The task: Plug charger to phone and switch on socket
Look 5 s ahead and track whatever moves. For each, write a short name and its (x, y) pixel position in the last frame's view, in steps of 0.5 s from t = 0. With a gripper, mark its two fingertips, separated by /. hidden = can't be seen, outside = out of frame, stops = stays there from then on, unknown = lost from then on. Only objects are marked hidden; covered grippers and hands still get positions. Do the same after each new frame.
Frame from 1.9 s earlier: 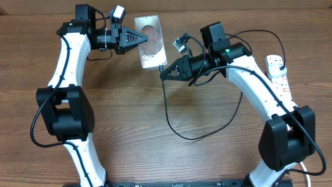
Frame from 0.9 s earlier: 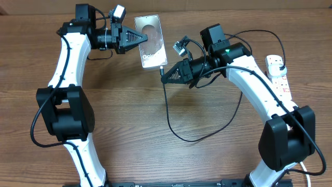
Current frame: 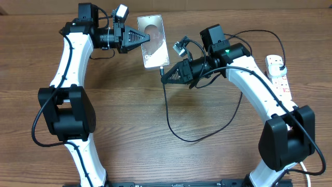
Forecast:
robot's left gripper: (149, 37)/(149, 37) (151, 38)/(151, 38) (152, 38)/(152, 38) (152, 38)/(152, 37) (154, 38)/(154, 38) stops
robot's right gripper: (164, 81)/(164, 81) (160, 83)/(160, 83) (162, 81)/(162, 81) (162, 80)/(162, 80) (162, 81)/(162, 81) (164, 78)/(164, 78) (165, 77)/(165, 77) (165, 76)/(165, 76) (169, 71)/(169, 71) stops

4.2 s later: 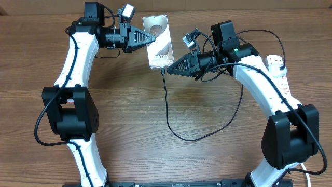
Galaxy smartphone: (158, 42) (158, 42) (159, 42) (159, 42) (159, 42) (158, 48) (156, 63) (154, 78) (155, 86) (156, 86) (157, 87)
black charger cable: (224, 78) (224, 78) (224, 78) (224, 78) (224, 78) (224, 80) (224, 83) (224, 86) stops
robot's left gripper: (155, 38)/(155, 38) (155, 38)/(155, 38) (155, 38)/(155, 38) (155, 38)/(155, 38) (155, 38)/(155, 38) (158, 40)/(158, 40) (154, 50)/(154, 50) (151, 74)/(151, 74) (152, 83)/(152, 82) (151, 84)/(154, 82) (148, 86)/(156, 81)
robot's right gripper: (169, 70)/(169, 70) (169, 70)/(169, 70) (169, 70)/(169, 70) (169, 70)/(169, 70) (169, 70)/(169, 70) (167, 68)/(171, 70) (194, 60)/(200, 65) (193, 65)/(201, 70) stops

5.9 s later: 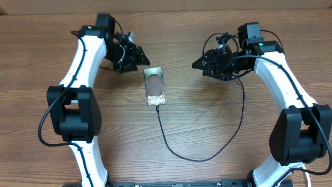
robot's left gripper: (137, 68)/(148, 62) (130, 56)/(142, 50) (90, 28)/(115, 21) (88, 34)/(114, 26) stops
robot's right gripper: (194, 67)/(203, 73) (194, 68)/(204, 73) (230, 57)/(240, 63) (306, 60)/(308, 62) (313, 66)/(313, 66) (295, 74)/(295, 74) (293, 73)/(293, 73) (288, 75)/(288, 75) (287, 76)/(287, 76) (285, 78)/(285, 78) (285, 77)/(285, 78)

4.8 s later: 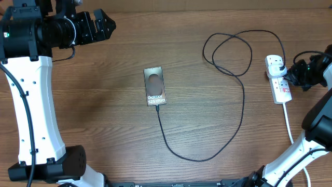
robot's right gripper: (285, 77)/(285, 77) (284, 78)/(284, 78) (284, 78)/(284, 78) (283, 78)/(283, 78) (264, 85)/(264, 85) (277, 80)/(277, 80) (303, 66)/(303, 66) (273, 73)/(296, 73) (261, 88)/(293, 86) (250, 97)/(281, 85) (246, 86)/(282, 71)

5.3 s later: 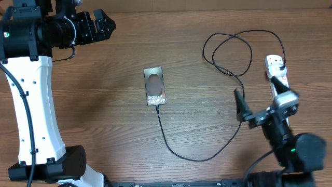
robot's left gripper: (88, 34)/(114, 26) (88, 34)/(114, 26) (88, 34)/(114, 26) (88, 34)/(114, 26) (82, 37)/(110, 29) (81, 37)/(115, 46) (93, 86)/(123, 95) (95, 105)/(123, 111) stops
robot's right gripper: (234, 90)/(268, 77) (225, 108)/(252, 99) (226, 109)/(253, 102) stops

